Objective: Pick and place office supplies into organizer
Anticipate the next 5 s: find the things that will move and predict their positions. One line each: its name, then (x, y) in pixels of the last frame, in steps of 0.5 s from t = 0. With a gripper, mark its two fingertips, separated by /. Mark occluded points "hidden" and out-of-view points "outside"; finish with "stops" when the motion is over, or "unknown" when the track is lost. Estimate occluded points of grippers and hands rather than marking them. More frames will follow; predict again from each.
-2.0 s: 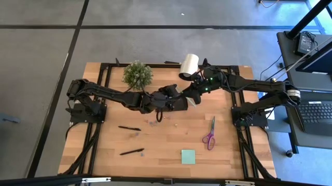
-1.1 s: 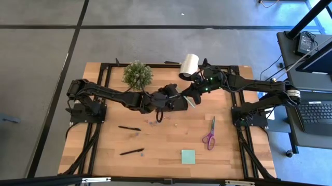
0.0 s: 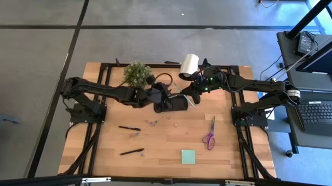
robot's left gripper: (169, 86)/(171, 90) (175, 89)/(177, 92) (174, 85)/(175, 87) (173, 83)/(174, 85) (173, 81)/(174, 84) (174, 82)/(175, 86) (173, 79)/(174, 82) (174, 79)/(175, 82) (174, 79)/(175, 82) stops

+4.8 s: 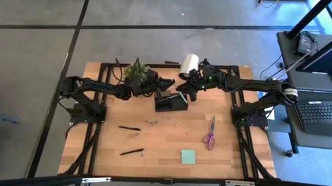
mint green pen: (180, 92) (179, 91) (175, 91) (171, 91) hidden (167, 94) stops
robot's left gripper: (175, 81)/(175, 81) (175, 80)/(175, 81) (174, 80)/(174, 80) (174, 81)/(174, 82) (172, 83)/(172, 83) (173, 91)/(174, 91) (172, 92)/(173, 92) (172, 90)/(173, 93) (166, 93)/(166, 97) (146, 109)/(146, 113) (142, 121)/(141, 124)
robot's right gripper: (176, 90)/(176, 89) (178, 96)/(179, 92) (188, 107)/(189, 102) (192, 108)/(193, 103) (190, 107)/(191, 102) stops

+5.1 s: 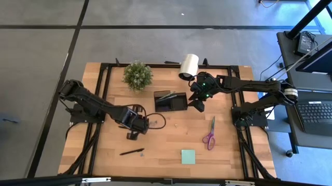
black pen: (130, 128) hidden hidden hidden hidden hidden hidden hidden (165, 94) stops
robot's left gripper: (140, 123)/(140, 126) (138, 127)/(137, 130) (138, 127)/(137, 131) (138, 128)/(137, 132) (138, 129)/(137, 131) (138, 129)/(138, 131) (144, 124)/(144, 125) (162, 105)/(162, 107) (171, 92)/(171, 94) (173, 90)/(174, 92) (173, 93)/(174, 95)

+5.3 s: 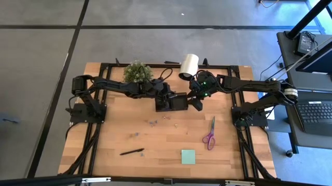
robot's left gripper: (173, 93)/(174, 95) (172, 87)/(173, 91) (164, 110)/(163, 114) (150, 137)/(149, 141) (142, 149)/(142, 152) (144, 149)/(144, 153) (145, 149)/(146, 154) (146, 148)/(146, 153) (140, 148)/(141, 153) (138, 147)/(140, 152) (139, 146)/(140, 150)

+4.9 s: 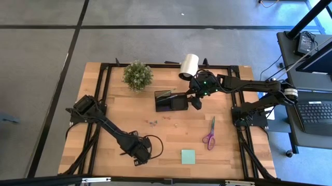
black pen: (132, 151) (134, 151) (137, 150) (145, 134) (156, 114) (166, 95) (168, 92) (166, 93) stops
robot's left gripper: (139, 146)/(140, 150) (140, 147)/(140, 148) (143, 147)/(143, 148) (155, 121)/(155, 122) (172, 91)/(172, 92) (175, 87)/(175, 88) (174, 91)/(174, 91) (171, 91)/(172, 92) (171, 90)/(172, 93) (173, 91)/(173, 94) (174, 104)/(174, 107)
robot's right gripper: (184, 100)/(185, 95) (184, 100)/(185, 95) (184, 100)/(185, 95) (184, 100)/(185, 95) (184, 100)/(185, 95) (184, 99)/(185, 93) (185, 100)/(186, 94) (185, 100)/(186, 94) (185, 100)/(186, 94) (189, 103)/(190, 97) (204, 114)/(206, 109)

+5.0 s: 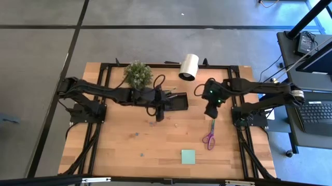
purple-handled scissors: (211, 135) (211, 135) (211, 135) (211, 135) (209, 134) (203, 132) hidden hidden hidden hidden hidden
robot's left gripper: (174, 104)/(174, 107) (173, 120)/(174, 124) (167, 127)/(167, 131) (166, 127)/(166, 131) (165, 127)/(166, 131) (164, 126)/(165, 129) (164, 126)/(165, 129) (164, 125)/(165, 128) stops
robot's right gripper: (204, 114)/(206, 109) (212, 129)/(211, 123) (211, 141)/(205, 135) (211, 143)/(205, 138) (209, 142)/(204, 137) (199, 139)/(195, 134) (193, 135)/(190, 129) (194, 135)/(192, 128) (196, 135)/(195, 129) (196, 135)/(195, 132) (195, 135)/(195, 132)

